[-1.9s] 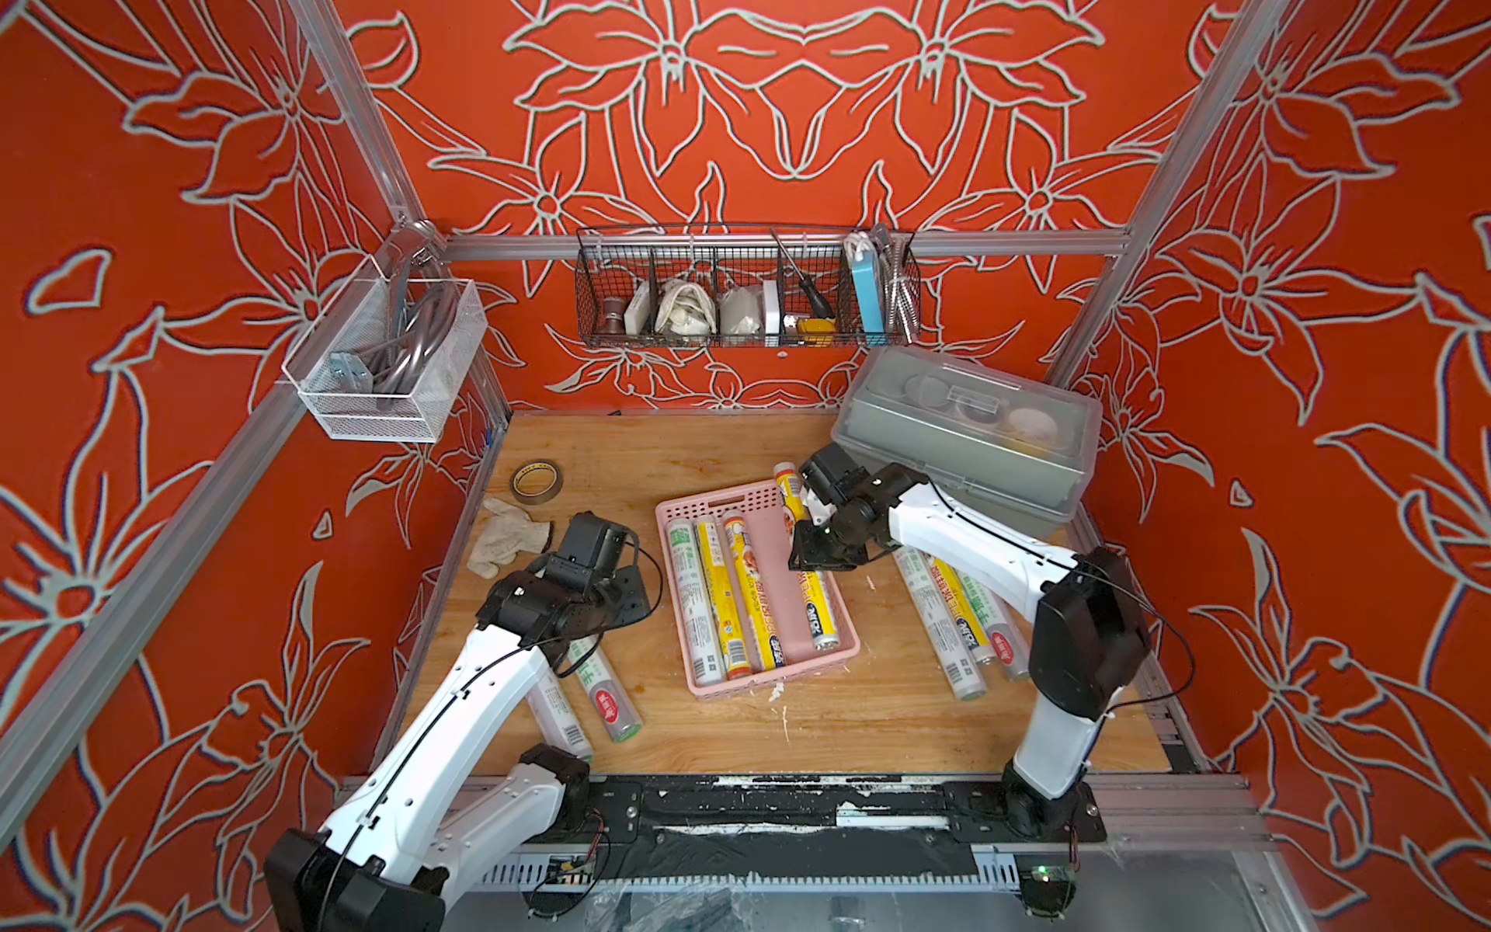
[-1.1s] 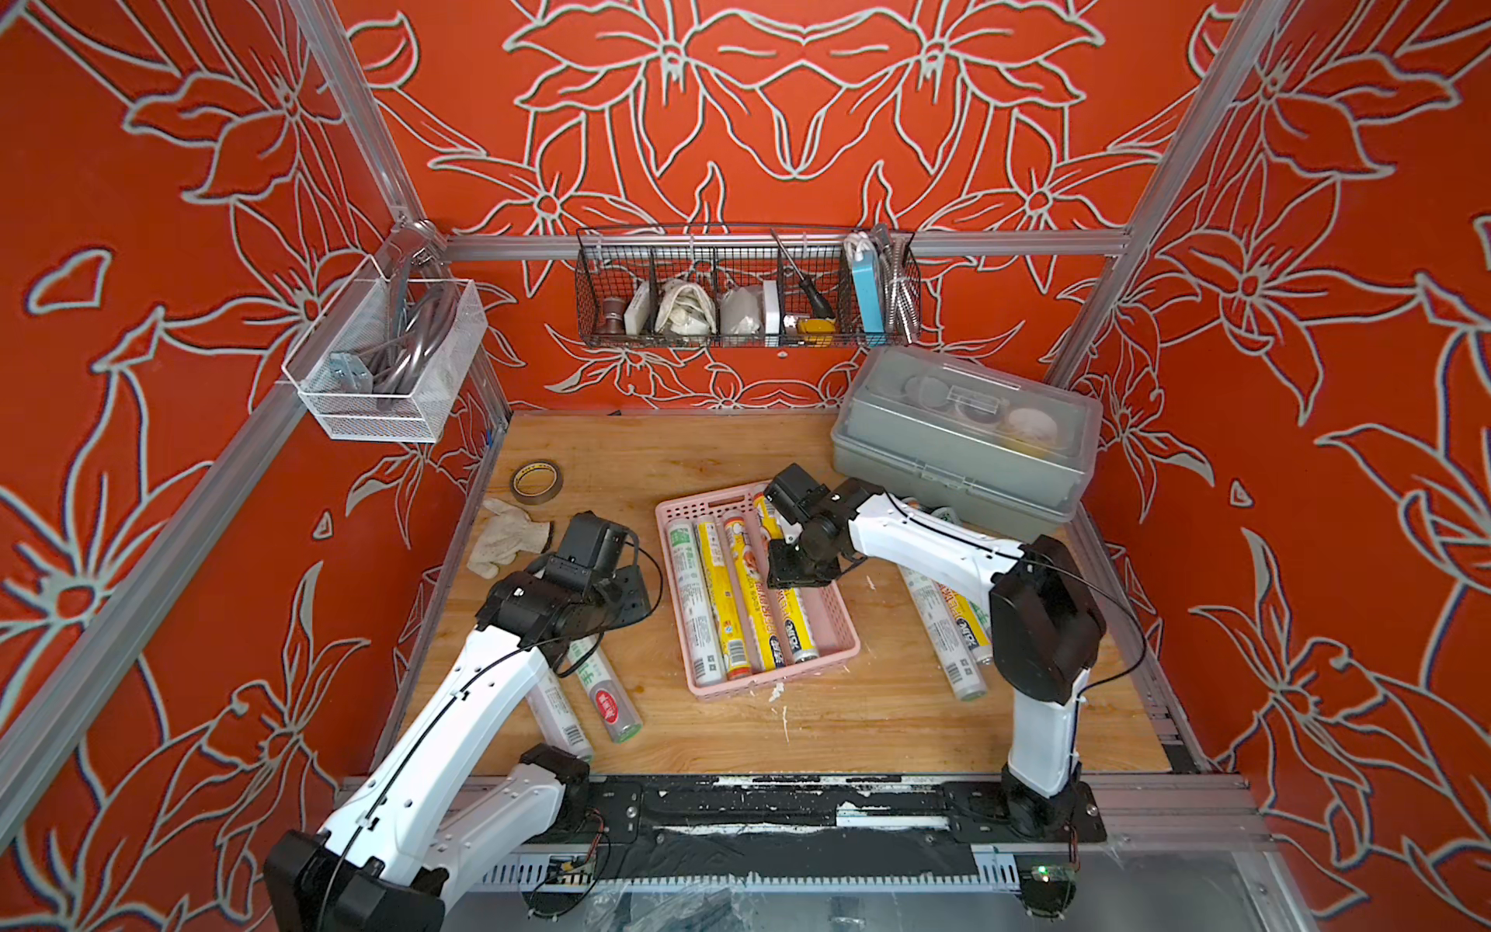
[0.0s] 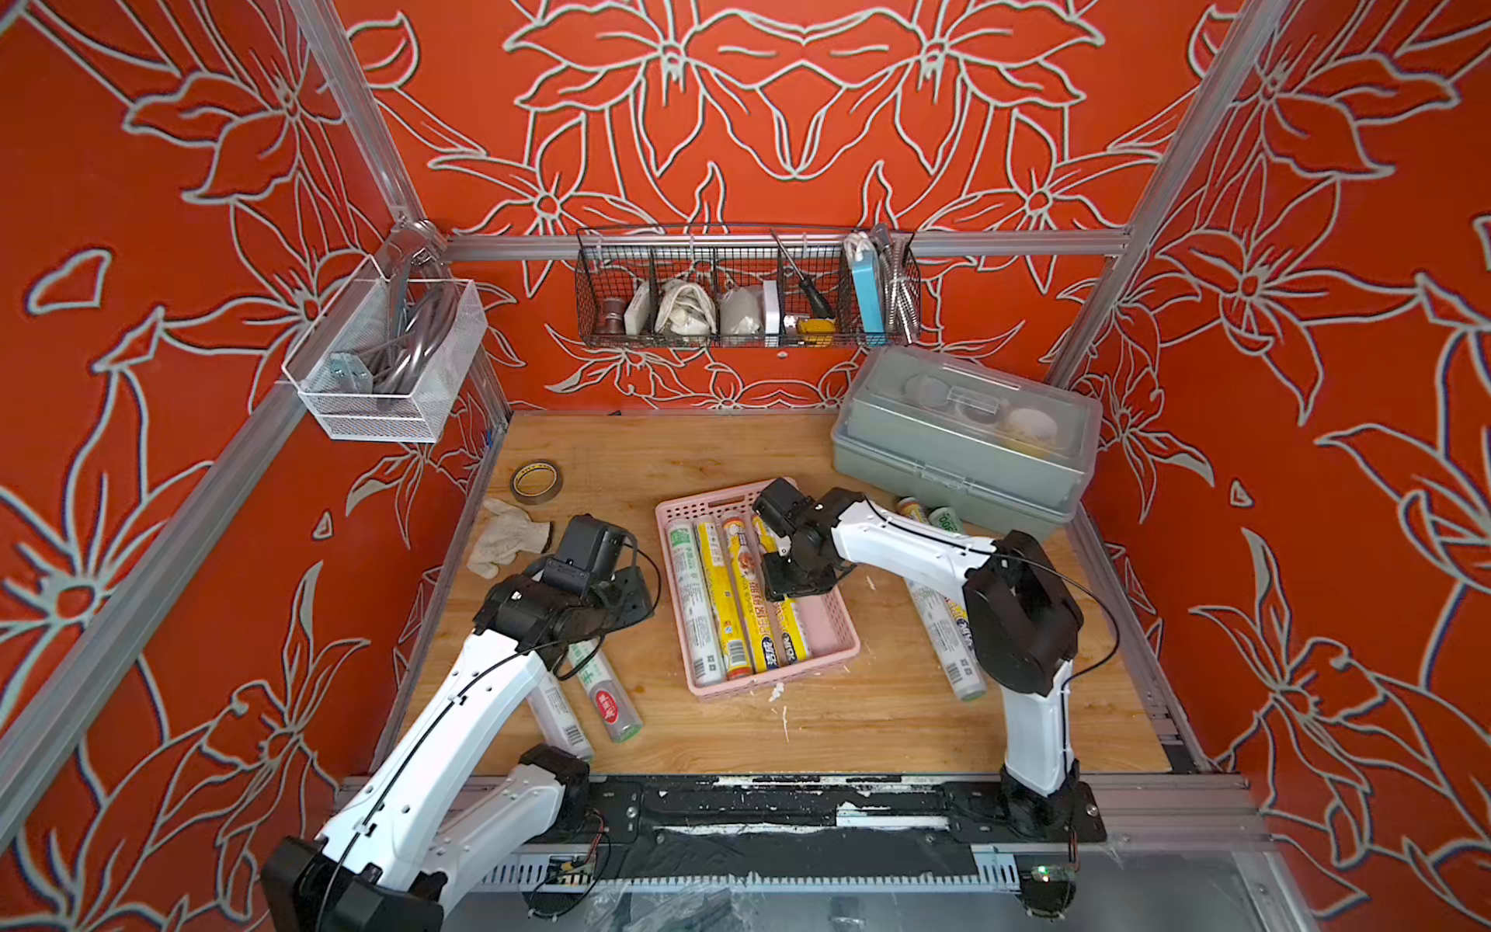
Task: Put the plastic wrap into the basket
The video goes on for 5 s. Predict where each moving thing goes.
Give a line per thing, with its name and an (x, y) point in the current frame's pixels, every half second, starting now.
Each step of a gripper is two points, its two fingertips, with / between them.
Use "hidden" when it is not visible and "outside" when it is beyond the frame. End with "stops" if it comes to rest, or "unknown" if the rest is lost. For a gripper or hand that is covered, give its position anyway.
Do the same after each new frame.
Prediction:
green wrap roll with red label: (585, 655) (585, 655) (585, 655) (585, 655) (585, 655) (588, 652) (596, 647) (597, 636) (621, 605) (690, 560) (744, 546)
robot's left gripper: (614, 607)/(648, 594) (601, 616)/(635, 600) (583, 630)/(617, 609) (558, 674)/(600, 643) (575, 690)/(618, 656) (585, 686)/(626, 654) (587, 680)/(622, 651) (596, 665)/(621, 647) (597, 604)/(624, 585) (681, 558)/(712, 548) (736, 558)/(766, 549)
robot's right gripper: (770, 596)/(799, 592) (775, 572)/(804, 567) (810, 573)/(839, 565) (840, 589)/(875, 578) (842, 588)/(876, 577) (843, 589)/(877, 578) (844, 592)/(878, 581) (844, 592)/(878, 581) (845, 592)/(879, 581) (865, 592)/(900, 584) (893, 591)/(929, 586)

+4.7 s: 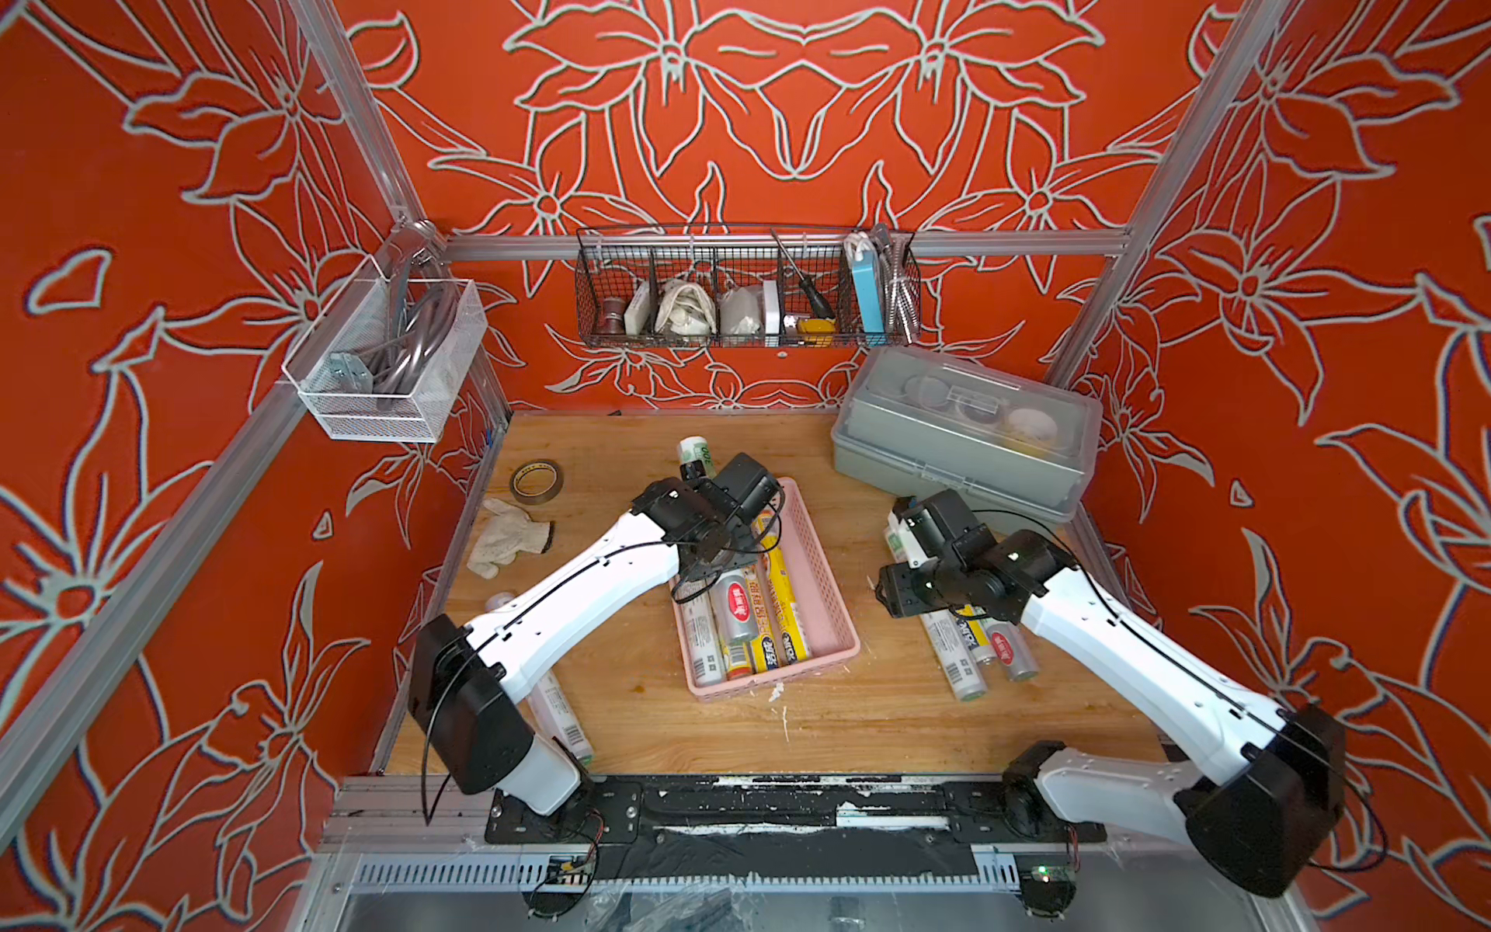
green wrap roll with red label: (718, 543) (762, 548) (779, 559) (796, 571) (806, 579) stops
robot's left gripper: (707, 558)/(737, 548) (751, 562)/(780, 552) (777, 572)/(804, 564) (796, 585)/(823, 577) (798, 590)/(826, 582) (796, 594)/(823, 588) (789, 585)/(823, 578) (788, 580)/(821, 575) (749, 549)/(787, 543) (655, 569)/(698, 564) (605, 577)/(670, 569)
robot's right gripper: (880, 593)/(916, 586) (898, 589)/(935, 585) (904, 592)/(940, 588) (905, 593)/(941, 588) (906, 591)/(943, 587) (907, 592)/(943, 588) (906, 592)/(943, 588) (907, 593)/(943, 589) (908, 599)/(945, 593) (907, 606)/(951, 600) (905, 611)/(951, 604)

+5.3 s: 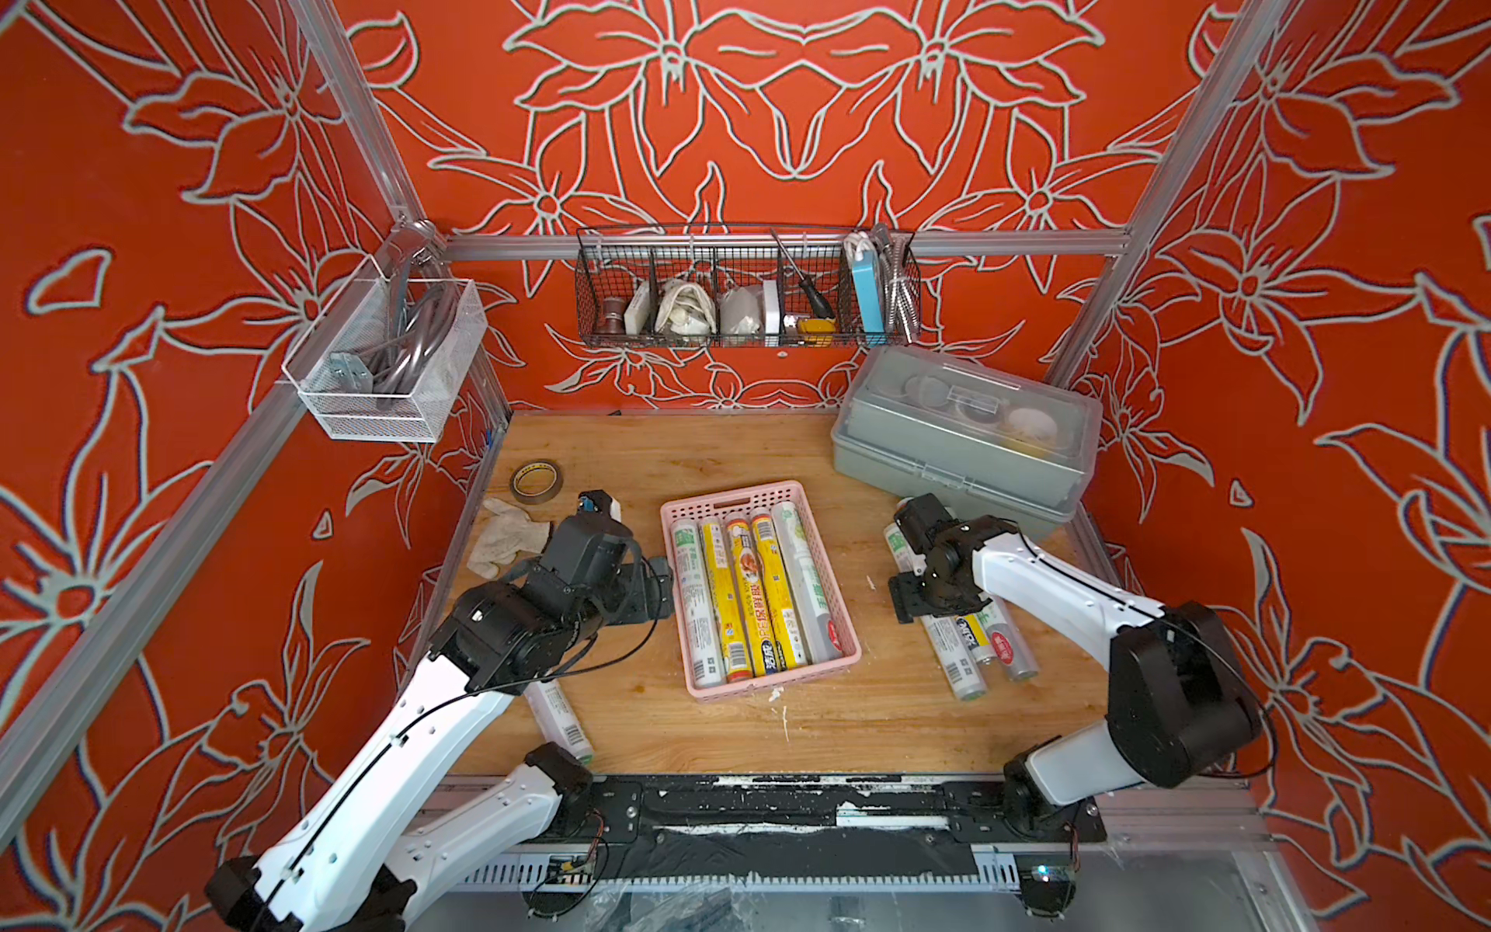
white and green wrap roll: (934, 610) (923, 615) (913, 615) (910, 607) (893, 561) (827, 552) (794, 569) stops
robot's right gripper: (903, 612)/(949, 605) (903, 620)/(943, 614) (900, 623)/(935, 618) (901, 624)/(929, 620) (882, 566)/(911, 565) (801, 558)/(829, 556) (773, 574)/(800, 571) (774, 584)/(801, 581) (777, 584)/(807, 580) (782, 572)/(816, 566) (802, 544)/(838, 538)

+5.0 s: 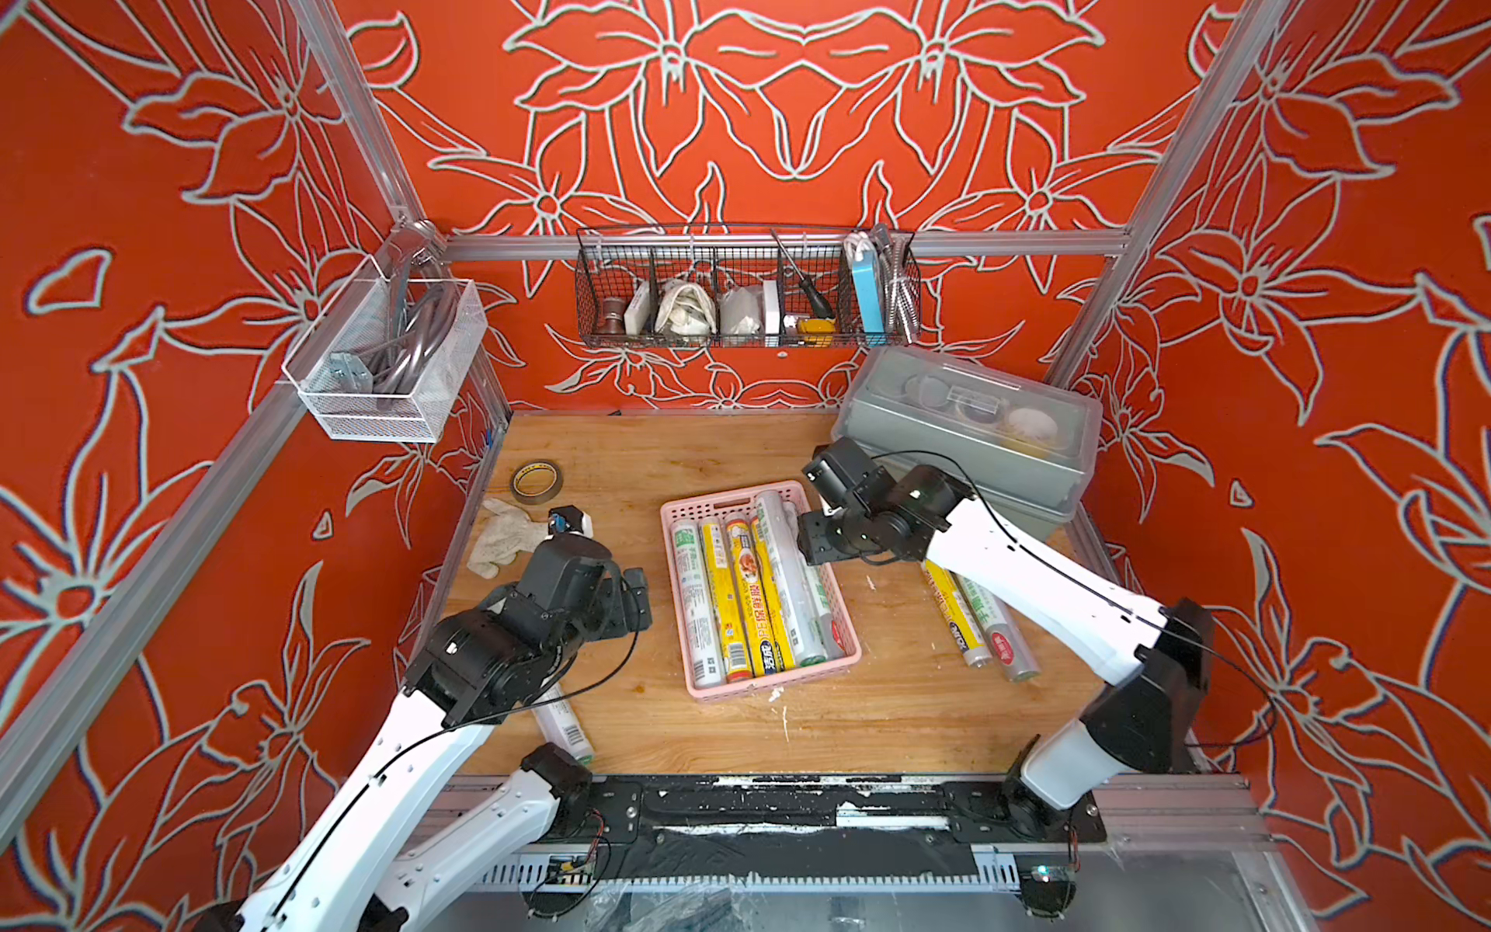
white and green wrap roll: (538, 678) (538, 678) (538, 678) (535, 679) (530, 680) (526, 680) (559, 673) (571, 661) (582, 650) (624, 615) (690, 550)
robot's left gripper: (576, 594)/(645, 584) (567, 604)/(634, 583) (562, 654)/(613, 612) (520, 694)/(563, 641) (509, 688)/(551, 634) (515, 709)/(549, 654) (550, 677)/(574, 643) (572, 661)/(595, 636) (577, 657)/(598, 636) (594, 609)/(621, 592) (677, 552)/(707, 544)
robot's right gripper: (802, 544)/(838, 538) (838, 562)/(873, 552) (851, 571)/(885, 560) (847, 575)/(880, 564) (844, 579)/(877, 568) (842, 582)/(874, 572) (842, 582)/(874, 572) (842, 582)/(875, 572) (844, 581)/(877, 571) (860, 576)/(894, 568) (896, 572)/(932, 569)

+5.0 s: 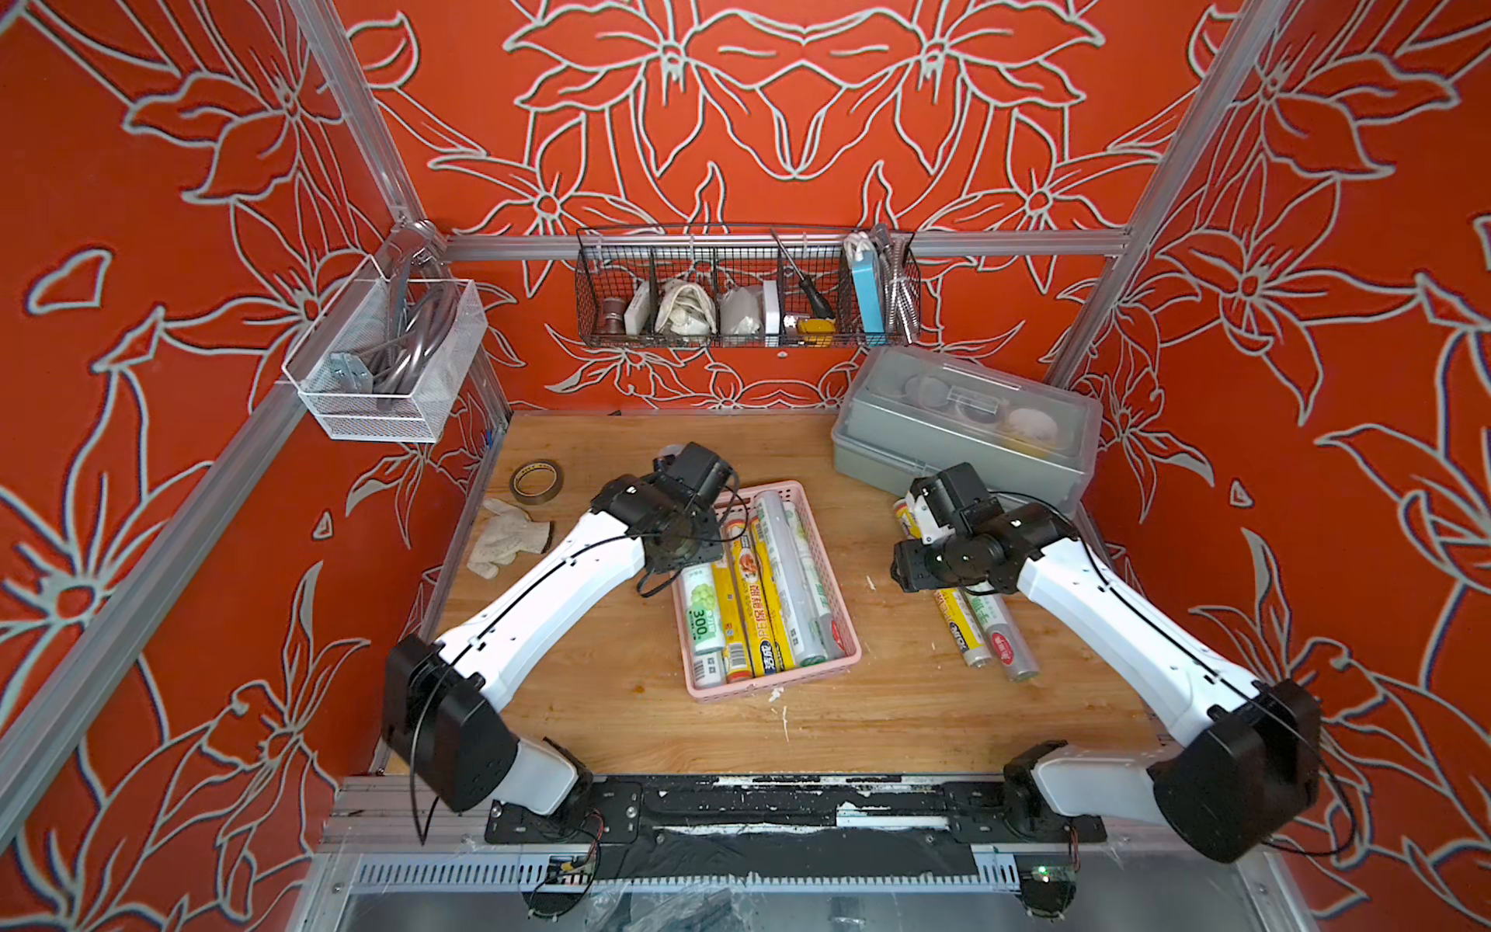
white and green wrap roll: (690, 550) (726, 567) (756, 580) stops
yellow plastic wrap roll: (941, 582) (941, 582) (941, 582) (941, 582) (941, 582) (941, 582) (941, 582) (941, 582) (937, 582) (932, 582) (904, 548)
robot's left gripper: (677, 552)/(707, 544) (723, 568)/(751, 561) (743, 578)/(771, 570) (744, 588)/(771, 580) (742, 584)/(773, 576) (752, 573)/(783, 563) (743, 545)/(778, 536) (678, 550)/(721, 540) (668, 553)/(712, 544) stops
robot's right gripper: (896, 572)/(932, 569) (913, 575)/(951, 573) (922, 580)/(960, 578) (926, 578)/(965, 576) (930, 585)/(969, 585) (932, 591)/(971, 591) (928, 600)/(966, 600) (926, 598)/(963, 597) (922, 591)/(955, 590) (921, 587)/(945, 585) (890, 555)/(913, 555)

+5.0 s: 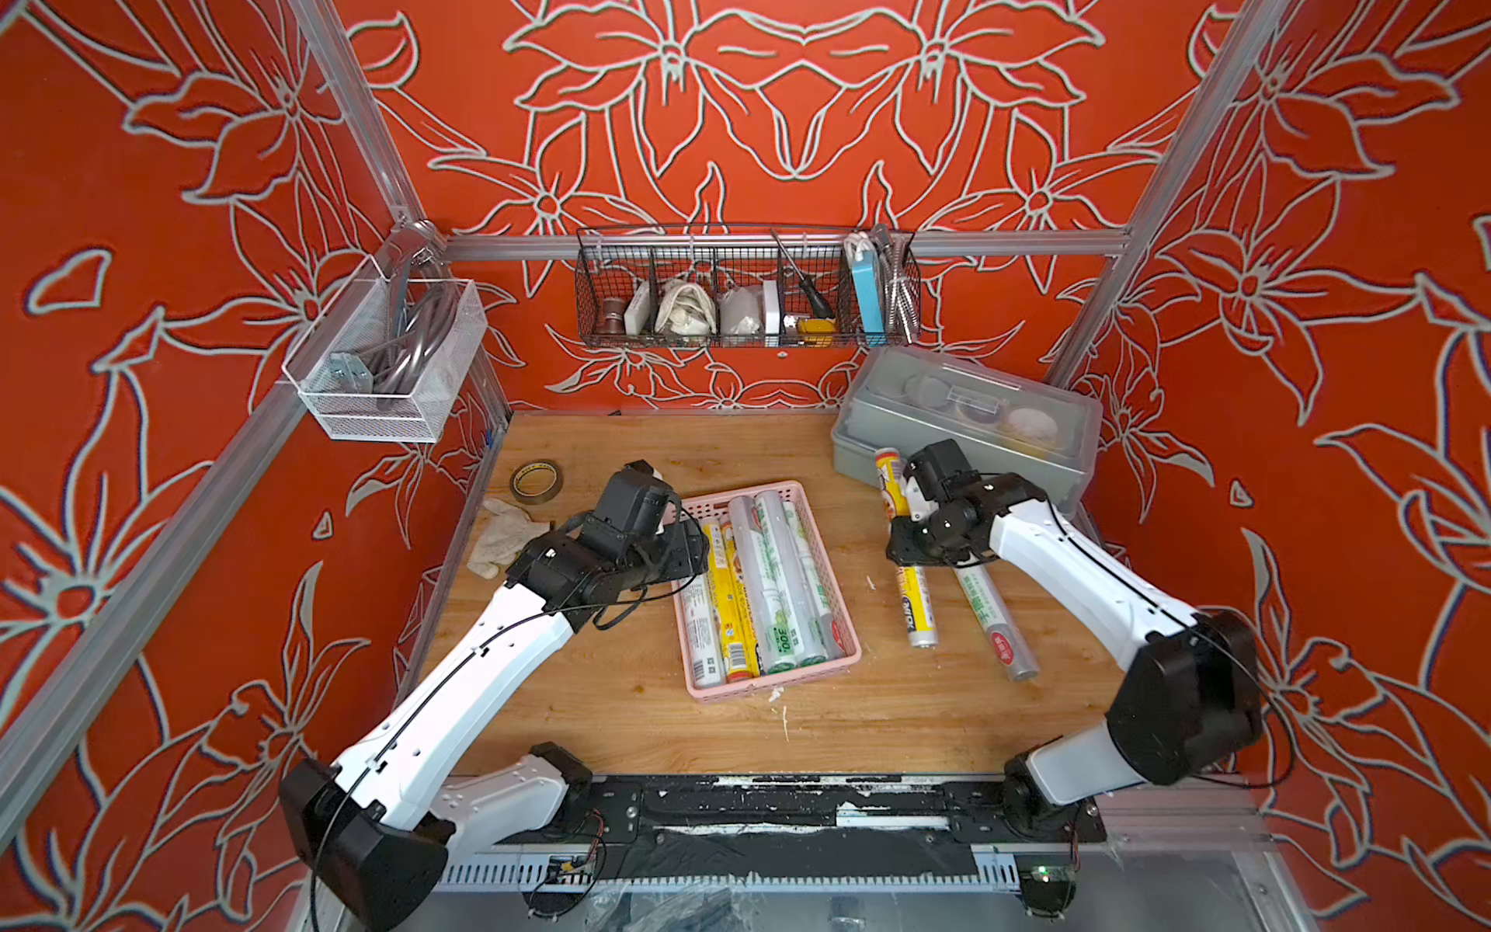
yellow plastic wrap roll: (904, 548) (815, 538) (744, 555) (724, 574) stops
robot's left gripper: (662, 554)/(707, 544) (650, 555)/(695, 545) (618, 554)/(666, 542) (612, 561)/(661, 549) (608, 563)/(659, 552) (606, 563)/(658, 552) (633, 569)/(682, 557) (688, 584)/(730, 570) (717, 589)/(748, 578) stops
robot's right gripper: (891, 555)/(913, 555) (800, 545)/(822, 547) (721, 561)/(744, 560) (718, 583)/(740, 580) (713, 584)/(744, 579) (725, 563)/(761, 557) (791, 534)/(828, 528) (842, 549)/(877, 542) (925, 572)/(963, 570) (960, 591)/(997, 592) (960, 595)/(996, 595)

